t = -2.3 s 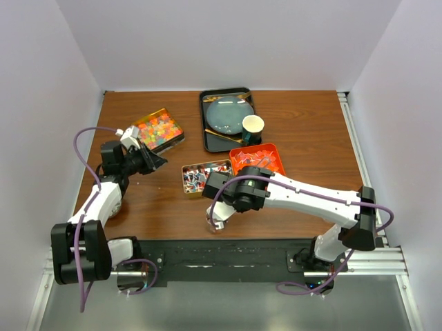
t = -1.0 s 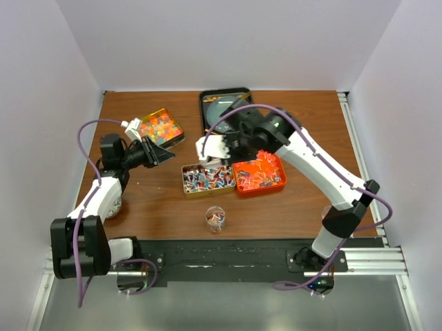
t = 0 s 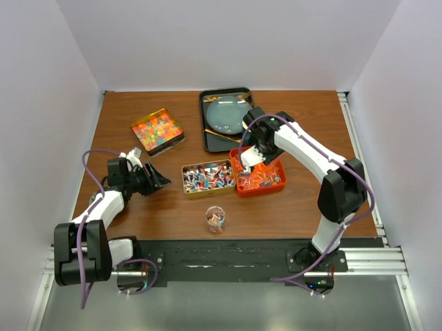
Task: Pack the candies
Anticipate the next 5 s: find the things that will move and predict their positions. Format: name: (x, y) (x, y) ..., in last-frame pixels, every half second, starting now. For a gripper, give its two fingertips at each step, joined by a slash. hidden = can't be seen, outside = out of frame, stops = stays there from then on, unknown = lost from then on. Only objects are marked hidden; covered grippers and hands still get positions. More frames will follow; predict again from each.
gold tin of lollipops: (208, 178) (208, 178) (208, 178) (208, 178) (205, 179) (201, 179) (197, 180) stops
orange candy tray: (258, 170) (258, 170) (258, 170) (258, 170) (255, 171) (251, 173) (248, 175) stops
clear plastic scoop: (258, 170) (259, 171) (260, 172) (262, 174) (254, 176) (250, 178) (250, 179) (253, 181) (246, 178) (233, 183) (232, 193)
robot's left gripper: (162, 186)/(170, 181) (162, 186)/(169, 182) (161, 184)/(168, 180) (161, 184)/(168, 180) (161, 183)/(168, 179) (160, 185)/(168, 180) (158, 182)/(167, 178) (159, 180)/(168, 177) (158, 176)/(167, 173) (156, 170)/(165, 167) (154, 177)/(163, 173)
robot's right gripper: (283, 148)/(279, 143) (284, 149)/(280, 144) (286, 152)/(282, 148) (287, 158)/(283, 153) (271, 167)/(268, 162) (263, 181)/(261, 176) (261, 187)/(260, 182) (262, 189)/(262, 183) (260, 164)/(260, 157) (247, 177)/(244, 171) (247, 178)/(242, 173)

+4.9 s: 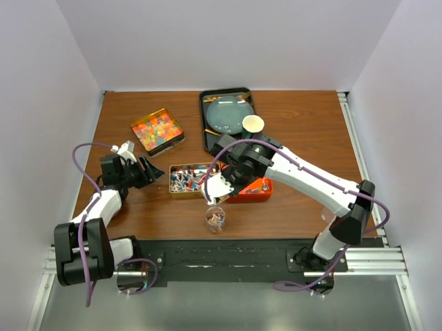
square tin of colorful candies: (157, 132) (157, 132) (157, 132) (157, 132) (157, 132) (158, 132) (161, 134) (160, 134) (169, 150) (183, 170) (199, 176)
gold tin of lollipops: (195, 180) (195, 180) (195, 180) (197, 180) (217, 179) (244, 179) (254, 179) stops
orange candy tray: (246, 176) (246, 176) (246, 176) (248, 176) (267, 174) (294, 173) (305, 173) stops
clear plastic scoop: (232, 192) (233, 197) (233, 197) (253, 167) (290, 130) hidden hidden hidden hidden hidden hidden
robot's left gripper: (154, 177)/(163, 173) (154, 177)/(162, 172) (153, 179)/(161, 175) (164, 185)/(164, 185) (184, 178)/(184, 178) (223, 176)/(227, 177) (181, 138)/(190, 143) (172, 135)/(180, 141) (178, 152)/(178, 152) (201, 182)/(201, 182) (218, 187)/(219, 188)
robot's right gripper: (245, 178)/(240, 172) (249, 175)/(243, 170) (249, 174)/(243, 169) (271, 152)/(269, 145) (314, 133)/(317, 126) (322, 132)/(325, 125) (320, 126)/(323, 120) (315, 125)/(319, 118) stops

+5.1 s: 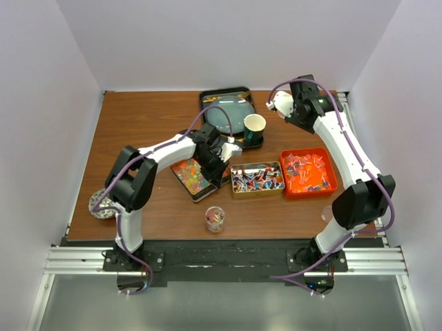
clear plastic scoop: hidden (290, 126) (250, 153) (243, 157) (232, 158) (220, 159) (212, 162) (208, 168) (205, 171) (203, 174) (206, 176)
robot's left gripper: (220, 187)/(220, 188) (223, 181)/(227, 187) (221, 157)/(221, 157) (223, 160)/(223, 160) (190, 156)/(200, 160) (162, 178)/(170, 170) (170, 178)/(174, 167) (171, 182)/(175, 169) stops
robot's right gripper: (313, 126)/(316, 120) (307, 130)/(311, 124) (264, 156)/(265, 149) (250, 160)/(250, 153) (256, 161)/(255, 154) (239, 147)/(238, 141) (235, 147)/(232, 141) (231, 153)/(228, 148) (223, 157)/(220, 152) (217, 167)/(215, 162) (217, 176)/(217, 171)

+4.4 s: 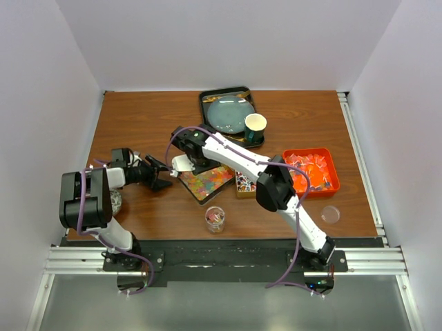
clear plastic scoop: (203, 173) (205, 175) (209, 177) (215, 172) (224, 173) (233, 183) (233, 192) (231, 197) (233, 197) (234, 196) (236, 193)
robot's left gripper: (171, 182)/(175, 170) (171, 182)/(174, 170) (162, 174)/(167, 160) (162, 167)/(166, 153) (159, 161)/(165, 149) (158, 156)/(164, 145) (157, 153)/(163, 142) (157, 154)/(163, 143) (157, 155)/(163, 145) stops
robot's right gripper: (219, 165)/(216, 159) (216, 175)/(215, 169) (216, 179)/(216, 174) (223, 179)/(223, 174) (237, 173)/(237, 166) (252, 177)/(248, 171) (251, 179)/(247, 173) (248, 183)/(243, 177) (252, 184)/(247, 179) (252, 181)/(247, 176) (251, 179)/(246, 174)

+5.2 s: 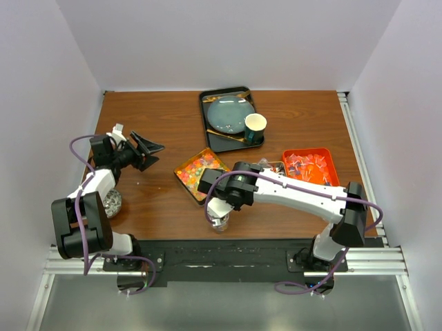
clear plastic scoop: (236, 192) (232, 191) (217, 176) (201, 157) (209, 162) (221, 170) (222, 170) (217, 169) (212, 173) (212, 178) (215, 179)
robot's left gripper: (158, 158)/(163, 147) (158, 158)/(163, 147) (165, 149)/(165, 149) (175, 148)/(175, 148) (170, 153)/(172, 149) (167, 179)/(172, 169) (172, 190)/(172, 190) (175, 193)/(175, 193) (179, 195)/(179, 195) (180, 195)/(180, 195) (177, 189)/(179, 185)
robot's right gripper: (251, 179)/(245, 174) (251, 178)/(246, 173) (242, 155)/(240, 148) (217, 151)/(216, 145) (221, 152)/(219, 145) (248, 152)/(244, 147) (243, 146)/(237, 142) (237, 147)/(232, 144) (230, 159)/(224, 156) (225, 177)/(221, 173) (230, 178)/(228, 173)

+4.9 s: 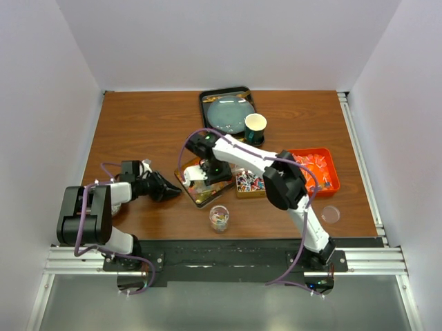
clear plastic scoop: (213, 180) (224, 174) (238, 174) (235, 194) (236, 191) (236, 189) (236, 189) (237, 190) (255, 159) (275, 127) (281, 124)
robot's left gripper: (179, 193)/(180, 190) (168, 186)/(174, 177) (166, 178)/(173, 168) (165, 170)/(172, 160) (165, 168)/(172, 158) (166, 169)/(172, 159) (166, 169)/(172, 160) (166, 171)/(172, 162) (163, 169)/(170, 160) (161, 170)/(170, 163) (155, 173)/(165, 165)
robot's right gripper: (229, 179)/(226, 174) (236, 175)/(234, 170) (251, 168)/(249, 162) (259, 179)/(254, 173) (257, 171)/(252, 167) (253, 172)/(248, 168) (252, 172)/(246, 168) (254, 173)/(248, 169) (260, 157)/(258, 150) (288, 133)/(292, 129) (282, 132)/(286, 129)

